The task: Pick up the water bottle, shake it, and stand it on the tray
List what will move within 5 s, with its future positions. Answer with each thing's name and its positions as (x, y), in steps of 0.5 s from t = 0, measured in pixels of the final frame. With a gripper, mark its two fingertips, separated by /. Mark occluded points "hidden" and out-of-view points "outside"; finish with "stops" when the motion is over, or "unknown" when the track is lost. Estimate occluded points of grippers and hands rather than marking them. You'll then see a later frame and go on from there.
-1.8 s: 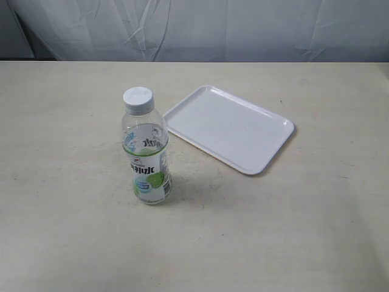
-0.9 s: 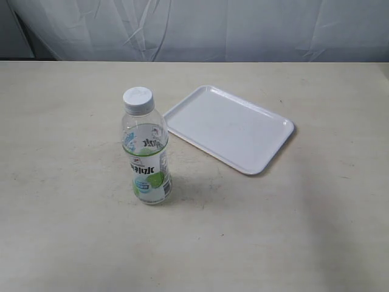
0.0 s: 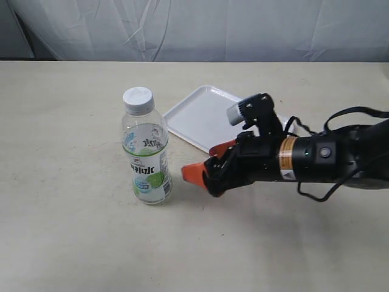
clear water bottle with white cap: (146, 148) (146, 148) (149, 141) (156, 106) (177, 124) (161, 103) (209, 64) (212, 57) (232, 66) (258, 65) (211, 55)
robot's right gripper: (185, 173)/(213, 152) (135, 177)/(167, 151) (130, 162)/(154, 144) outside (146, 49)/(181, 37) (153, 123)/(184, 112) (68, 46)/(108, 29) (54, 74)/(95, 57) (113, 66)/(150, 55) (47, 90)/(90, 76) (187, 62)/(221, 54)

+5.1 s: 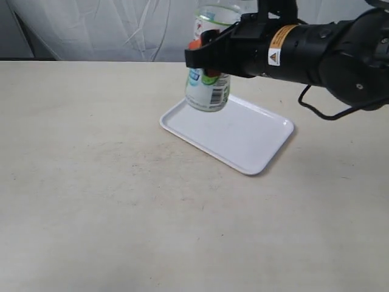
clear water bottle with white cap: (216, 44) (243, 52) (238, 71) (235, 84) (234, 85) (233, 87) stops
robot's right gripper: (192, 48)/(227, 42) (220, 59)/(249, 55) (218, 83)/(244, 79) (215, 96)/(244, 90) (210, 92)/(256, 82) (293, 125)/(293, 125) (386, 88)/(386, 88) outside outside outside outside

